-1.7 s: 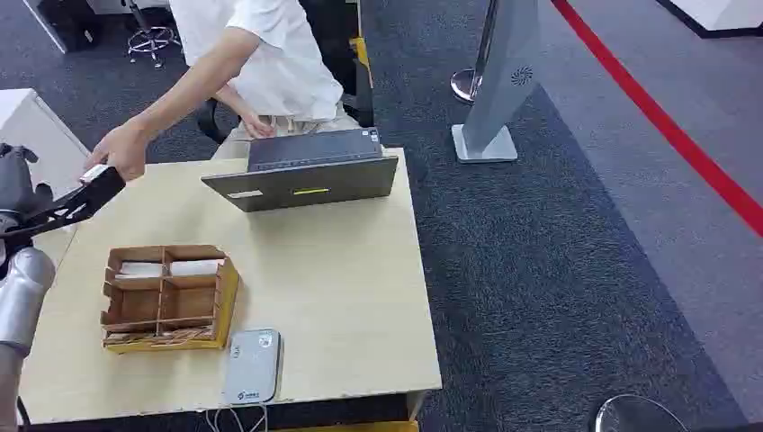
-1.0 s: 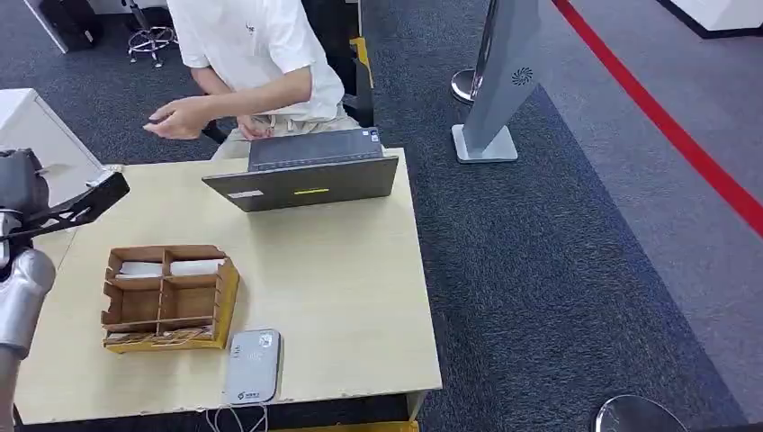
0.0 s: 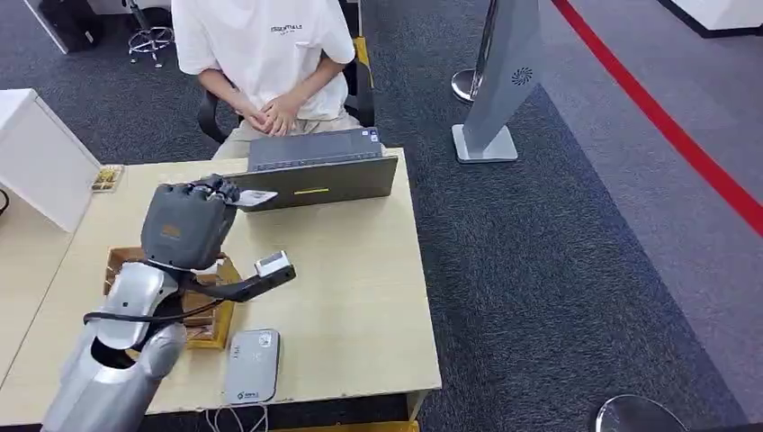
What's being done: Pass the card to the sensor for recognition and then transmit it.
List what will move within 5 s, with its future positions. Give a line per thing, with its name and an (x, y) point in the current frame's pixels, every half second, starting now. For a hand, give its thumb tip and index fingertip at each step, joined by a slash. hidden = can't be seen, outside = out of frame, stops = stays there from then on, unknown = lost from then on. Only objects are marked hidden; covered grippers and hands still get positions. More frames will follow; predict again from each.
white ID card: (253, 198) (260, 257) (267, 316) (264, 337) (255, 332) (206, 260) (147, 171) (121, 132) (165, 119) (248, 120) (271, 123)
robot hand: (234, 205)/(235, 189) (243, 266)/(244, 251) (253, 327)/(253, 313) (252, 344)/(251, 330) (244, 332)/(243, 317) (192, 262)/(191, 246) (130, 177)/(128, 161) (102, 139)/(99, 122) (108, 146)/(94, 90) (129, 189)/(116, 114) (155, 271)/(151, 203)
human hand on the left: (268, 117)/(267, 129) (264, 118)/(263, 130) (260, 120)/(259, 132) (259, 121)/(258, 132) (260, 121)/(259, 132) (267, 123)/(264, 134) (276, 126)/(271, 135) (279, 128)/(273, 136) (275, 127)/(270, 136) (269, 124)/(269, 132) (268, 120)/(271, 129)
human hand on the right: (262, 112)/(263, 129) (259, 113)/(259, 129) (255, 114)/(256, 129) (254, 115)/(254, 129) (255, 115)/(255, 129) (216, 117)/(213, 127) (167, 119)/(160, 125) (137, 121)/(127, 123) (176, 111)/(170, 115) (258, 113)/(256, 121) (277, 116)/(274, 126)

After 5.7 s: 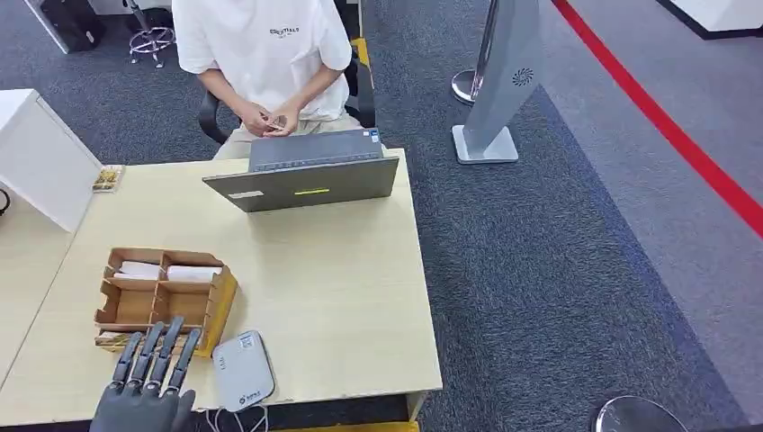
robot hand: (191, 391)/(197, 331) (176, 398)/(173, 332) (163, 398)/(156, 329) (148, 391)/(139, 325) (136, 384)/(125, 320) (148, 372)/(138, 309) (157, 365)/(146, 301) (162, 356)/(149, 293) (165, 352)/(153, 288) (180, 348)/(169, 286) (192, 344)/(184, 284)

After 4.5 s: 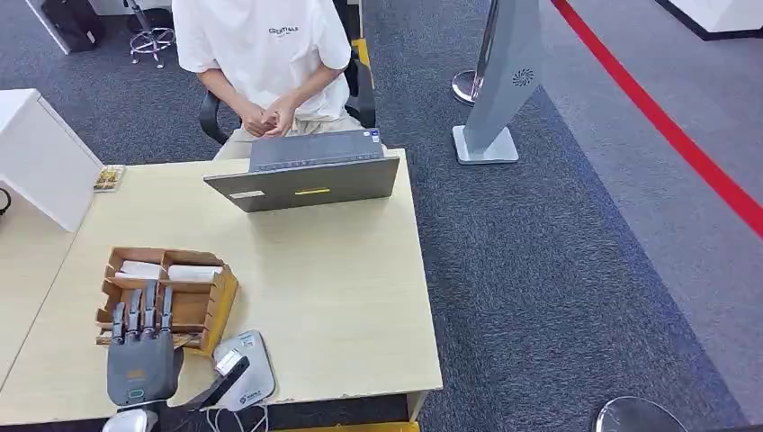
robot hand: (180, 348)/(169, 286) (192, 344)/(184, 284) (191, 339)/(176, 280) (191, 334)/(168, 277) (186, 341)/(171, 280) (178, 347)/(169, 282) (169, 348)/(158, 282) (160, 344)/(156, 306) (151, 338)/(152, 321) stops

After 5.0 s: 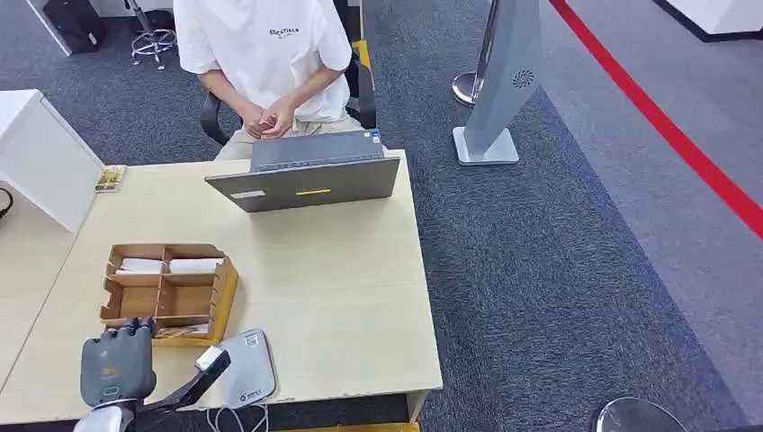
robot hand: (147, 334)/(149, 322) (143, 334)/(144, 316) (153, 344)/(141, 283) (153, 346)/(141, 284) (153, 348)/(141, 285) (153, 349)/(142, 286) (156, 347)/(145, 284) (156, 346)/(146, 283) (158, 346)/(147, 283) (159, 344)/(149, 280) (161, 340)/(152, 276)

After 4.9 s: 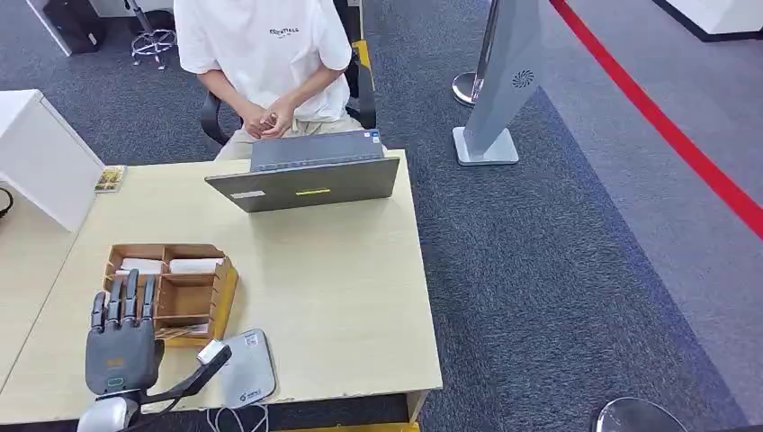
brown and yellow organizer box: (169, 295) (169, 295) (169, 295) (169, 295) (169, 293) (170, 290) (172, 282) (172, 278) (173, 265) stops
robot hand: (161, 340)/(151, 276) (163, 340)/(154, 276) (165, 340)/(157, 276) (167, 340)/(160, 276) (173, 336)/(166, 273) (174, 330)/(170, 285) (169, 323)/(169, 307) (167, 312)/(168, 296) (157, 234)/(156, 214) (124, 184)/(110, 147) (84, 146)/(56, 89)
human hand on the right: (262, 118)/(262, 134) (262, 118)/(262, 134) (262, 118)/(262, 134) (262, 118)/(262, 134) (262, 118)/(262, 134) (262, 118)/(262, 134) (262, 118)/(262, 134) (262, 118)/(262, 134) (236, 106)/(237, 118) stops

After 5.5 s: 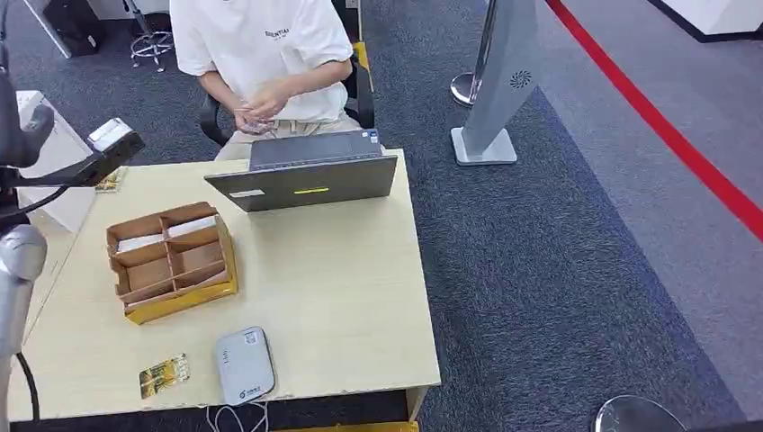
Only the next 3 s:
yellow printed card: (165, 375) (159, 381) (163, 380) (169, 376) (162, 342) (134, 303) (145, 302)
human hand on the left: (265, 122)/(263, 130) (247, 121)/(245, 131) (263, 130)/(259, 138) (256, 136)/(250, 144) (249, 143)/(243, 149) (252, 142)/(249, 150) (254, 141)/(250, 150)
human hand on the right: (241, 107)/(242, 117) (239, 119)/(238, 129) (141, 152)/(131, 165) (186, 339)/(170, 359) (182, 338)/(174, 357) (143, 295)/(133, 307) (188, 292)/(174, 307)

